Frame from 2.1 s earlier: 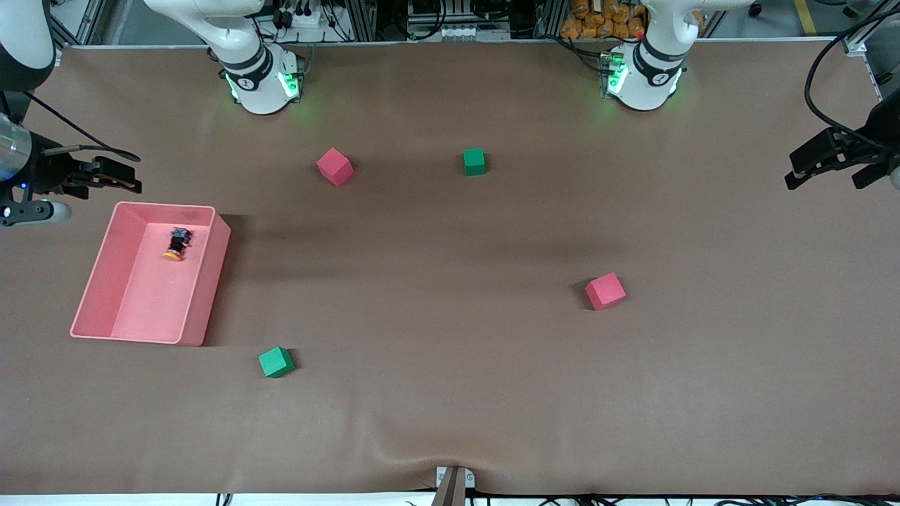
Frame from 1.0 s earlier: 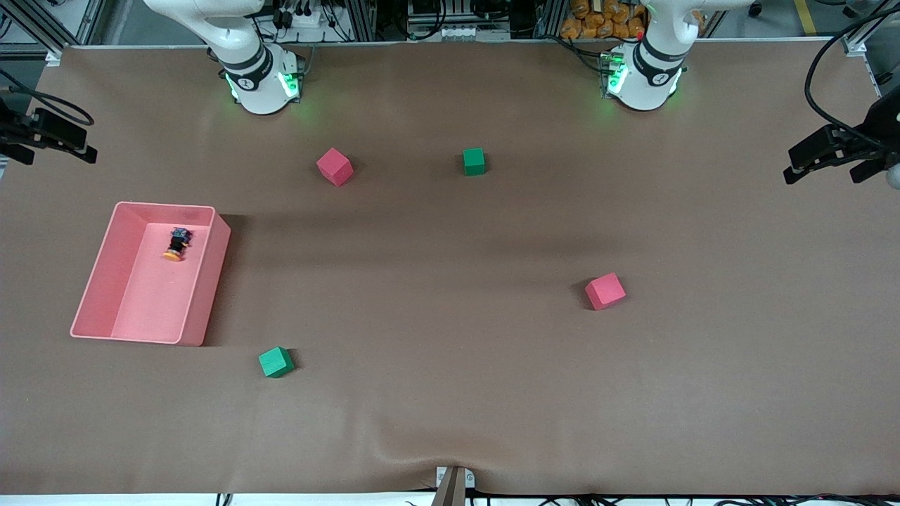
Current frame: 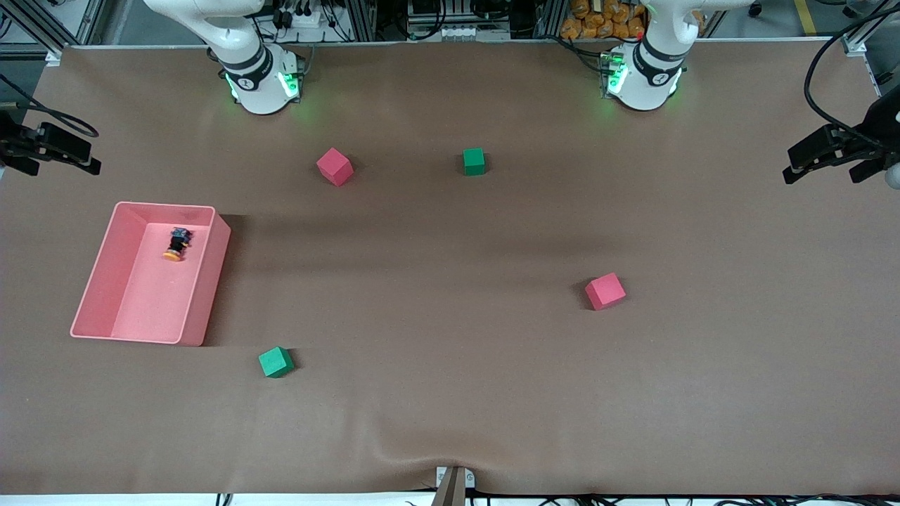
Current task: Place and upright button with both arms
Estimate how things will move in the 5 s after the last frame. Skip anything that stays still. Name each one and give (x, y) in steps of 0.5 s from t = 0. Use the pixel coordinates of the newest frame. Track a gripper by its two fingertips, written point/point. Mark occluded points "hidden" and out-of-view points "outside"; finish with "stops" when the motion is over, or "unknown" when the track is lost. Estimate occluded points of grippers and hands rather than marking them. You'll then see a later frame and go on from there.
robot's right gripper: (40, 170)/(97, 169) (40, 169)/(97, 168) (41, 169)/(97, 168) (51, 183)/(103, 183) (78, 230)/(120, 230) (124, 249)/(162, 248) (128, 248)/(165, 247) (136, 248)/(171, 246) (151, 238)/(184, 237) (155, 236)/(188, 236) (165, 239)/(198, 238)

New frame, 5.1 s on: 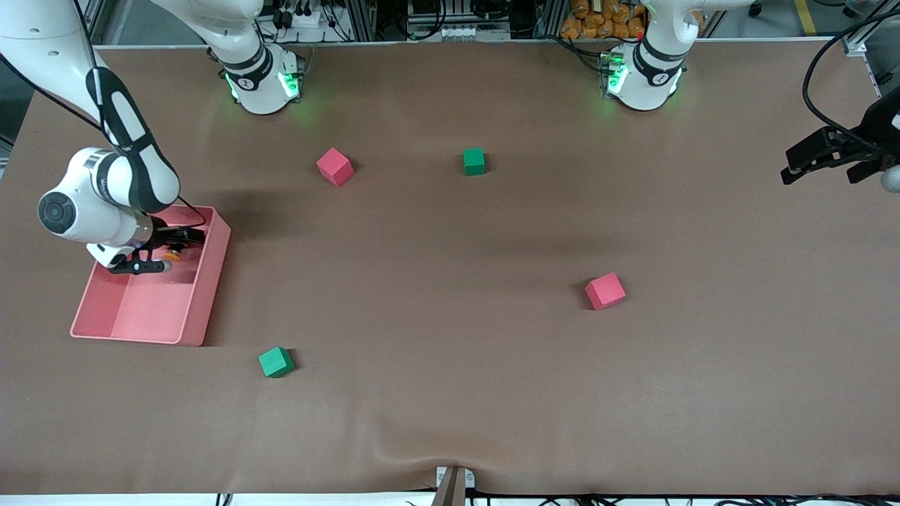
black push button with orange cap: (177, 245) (175, 248) (173, 251) (164, 255) (143, 262) (183, 274) (293, 280) (413, 271) (469, 262) (480, 257) (482, 255)
robot's right gripper: (167, 240)/(200, 239) (175, 241)/(199, 240) (178, 242)/(193, 242) (158, 249)/(174, 246) (124, 252)/(141, 245) (173, 284)/(192, 271) (273, 287)/(293, 277) (400, 273)/(418, 266) (469, 264)/(486, 260) (474, 260)/(491, 257) (473, 254)/(495, 249)

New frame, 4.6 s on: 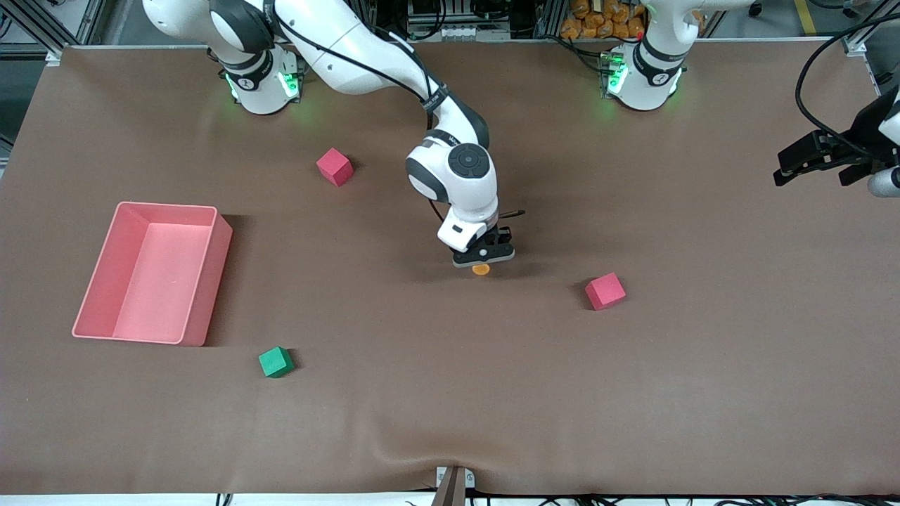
robot's left gripper: (779, 181)/(839, 180) (777, 181)/(838, 180) (770, 181)/(831, 181) (731, 197)/(788, 198) (639, 225)/(692, 223) (550, 242)/(597, 240) (504, 255)/(548, 250) (482, 258)/(522, 251) (461, 264)/(498, 254) stops
robot's right gripper: (474, 259)/(490, 256) (472, 253)/(498, 248) (461, 251)/(498, 246) (405, 262)/(444, 259) (303, 311)/(345, 313) (197, 346)/(238, 354) (157, 326)/(200, 331) (159, 281)/(202, 285) (145, 232)/(188, 231) (113, 219)/(162, 217) (60, 198)/(117, 195)

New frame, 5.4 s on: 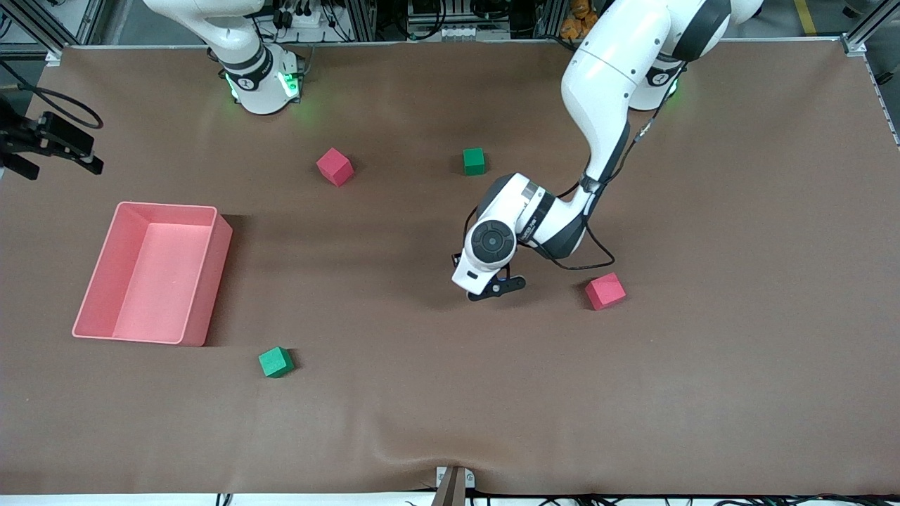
black push button with orange cap: hidden hidden hidden hidden hidden hidden hidden (480, 266) (473, 258) (464, 249) (458, 251)
robot's left gripper: (466, 260)/(497, 252) (466, 258)/(496, 249) (467, 253)/(492, 246) (471, 252)/(489, 247) (471, 252)/(486, 248) (466, 251)/(481, 246) (464, 257)/(479, 251) (470, 267)/(485, 259) (458, 264)/(471, 253) stops
robot's right gripper: (40, 175)/(99, 170) (41, 171)/(100, 166) (50, 171)/(107, 168) (56, 174)/(112, 170) (60, 176)/(115, 172) (61, 177)/(116, 173) (60, 178)/(116, 174) (63, 187)/(118, 183) stops

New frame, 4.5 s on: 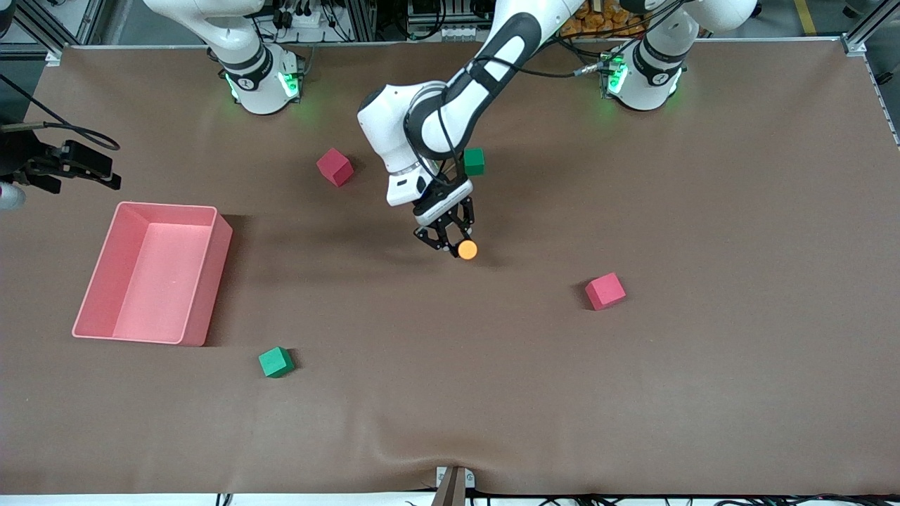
robot's left gripper: (456, 255)/(469, 245) (453, 261)/(467, 251) (447, 262)/(461, 254) (446, 258)/(459, 250) (446, 259)/(459, 251) (446, 259)/(459, 251) (447, 259)/(460, 252) (440, 260)/(463, 248) (432, 259)/(463, 242) (427, 238)/(457, 222) (420, 229)/(452, 209)

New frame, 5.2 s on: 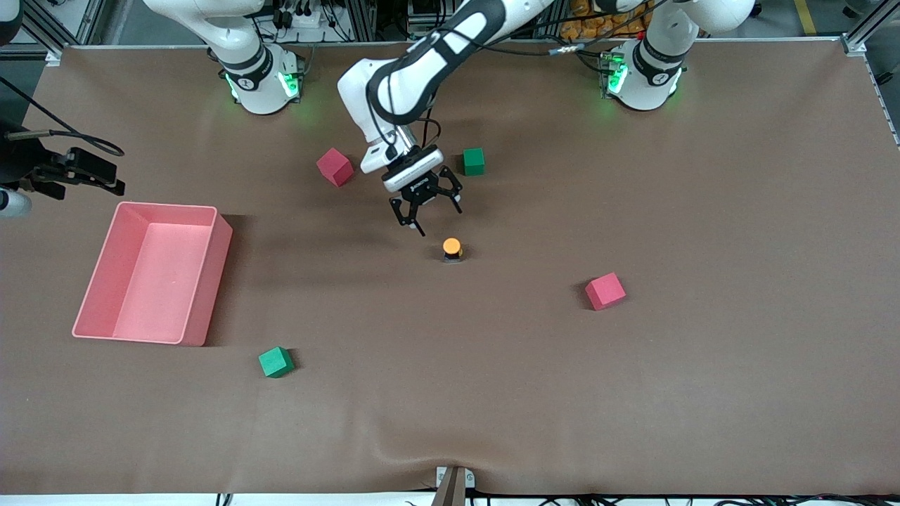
robot's left gripper: (425, 235)/(459, 214) (465, 263)/(503, 238) (518, 302)/(561, 279) (589, 319)/(636, 298) (642, 278)/(693, 260) (716, 203)/(774, 188) (802, 137)/(865, 126) (830, 164)/(891, 155) (821, 176)/(881, 167) (813, 185)/(871, 176) (815, 185)/(873, 179)

